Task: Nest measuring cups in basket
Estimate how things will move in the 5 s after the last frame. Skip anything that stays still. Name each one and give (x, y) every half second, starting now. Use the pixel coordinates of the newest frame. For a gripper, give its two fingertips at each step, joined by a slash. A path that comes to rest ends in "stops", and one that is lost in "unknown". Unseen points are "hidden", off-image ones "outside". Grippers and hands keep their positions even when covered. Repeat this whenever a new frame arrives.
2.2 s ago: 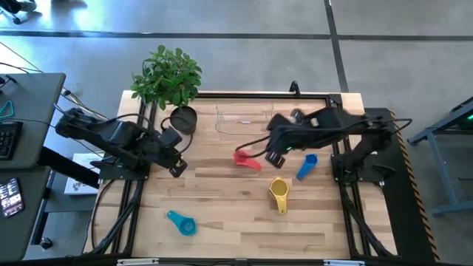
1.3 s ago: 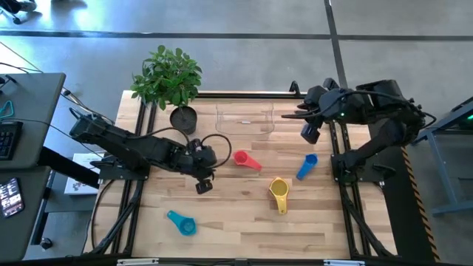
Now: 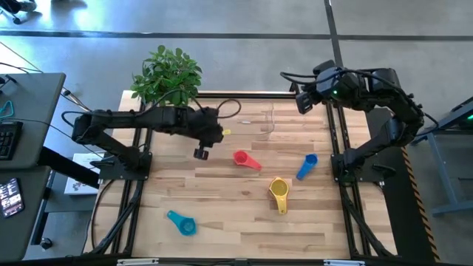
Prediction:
robot's left gripper: (221, 136)/(220, 141) (210, 148)/(208, 152) (205, 164)/(204, 168) (198, 184)/(198, 189) (193, 201)/(193, 206) (189, 211)/(188, 215) (188, 214)/(188, 219) stops
robot's right gripper: (302, 88)/(305, 86) (302, 85)/(305, 84) (293, 94)/(297, 91) (292, 97)/(295, 95) (290, 102)/(293, 99) stops

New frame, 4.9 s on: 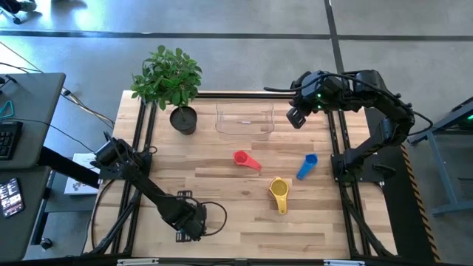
teal measuring cup: hidden hidden (200, 217) (219, 200) (231, 189) (230, 189) (228, 190) (229, 190) (233, 189) stops
robot's left gripper: (188, 215)/(188, 220) (191, 219)/(191, 220) (206, 209)/(206, 209) (223, 192)/(223, 192) (231, 179)/(231, 179) (229, 181)/(229, 181) (227, 183)/(227, 183) (226, 181)/(228, 182) (226, 180)/(229, 182) (221, 166)/(223, 169) (205, 157)/(206, 160)
robot's right gripper: (290, 103)/(293, 100) (290, 104)/(293, 101) (290, 105)/(292, 102) (289, 105)/(292, 102) (289, 105)/(292, 102) (289, 105)/(292, 102) (289, 105)/(292, 102) (289, 105)/(292, 102) (289, 106)/(292, 103) (281, 126)/(283, 123) (257, 151)/(261, 147)

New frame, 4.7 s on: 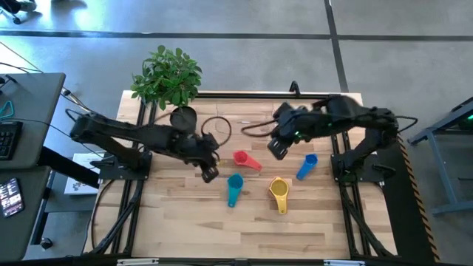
teal measuring cup: (234, 189) (234, 189) (234, 189) (234, 189) (234, 189) (235, 190) (239, 190) (245, 180) (255, 168) (264, 161) (273, 155)
robot's left gripper: (217, 161)/(218, 164) (198, 155)/(199, 158) (185, 148)/(186, 151) stops
robot's right gripper: (273, 136)/(275, 133) (251, 159)/(256, 154) (244, 177)/(251, 173) (243, 182)/(249, 179) (239, 180)/(245, 177) (242, 181)/(245, 179) (245, 180)/(245, 180) (248, 165)/(248, 165) (257, 152)/(257, 152) (258, 147)/(258, 147) (264, 136)/(264, 136)

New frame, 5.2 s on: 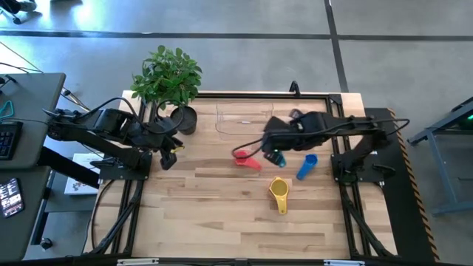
teal measuring cup: (277, 152) (279, 163) (281, 174) (283, 185) (282, 191) (281, 194) stops
robot's left gripper: (183, 144)/(184, 147) (184, 140)/(185, 143) (188, 142)/(190, 144) (193, 145)/(195, 148) stops
robot's right gripper: (274, 135)/(274, 135) (300, 142)/(300, 142) (300, 159)/(300, 159) (288, 174)/(288, 174) (288, 183)/(288, 183) (287, 183)/(287, 183) (285, 183)/(288, 182) (274, 171)/(276, 168) (259, 156)/(260, 153) (250, 141)/(251, 138) (249, 128)/(249, 121)

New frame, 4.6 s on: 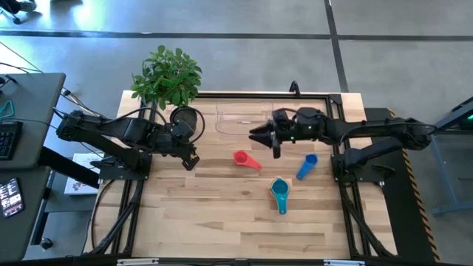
red measuring cup: (246, 160) (246, 160) (246, 160) (246, 160) (246, 160) (246, 161) (247, 162) (251, 161) (267, 159) (283, 170) (281, 178)
robot's right gripper: (249, 137)/(250, 133) (248, 126)/(248, 118) (237, 139)/(238, 131) (238, 162)/(237, 155) (240, 167)/(239, 160) (241, 166)/(241, 163) (241, 166)/(241, 165) (243, 161)/(243, 161) (261, 152)/(261, 152) (278, 164)/(278, 164) (279, 181)/(279, 181)

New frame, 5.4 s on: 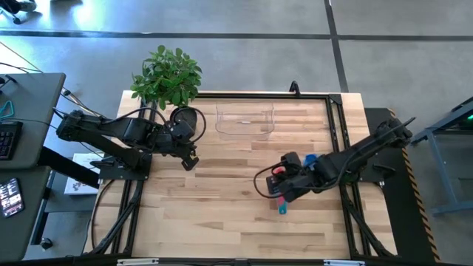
red measuring cup: (280, 185) (280, 191) stops
robot's right gripper: (274, 178)/(274, 178) (277, 179)/(277, 179) (275, 188)/(275, 188) (275, 188)/(275, 188) (274, 189)/(276, 188) (263, 198)/(266, 196) (264, 209)/(267, 207) (271, 207)/(275, 205) (268, 209)/(271, 208) (267, 193)/(270, 192) (288, 166)/(291, 164)

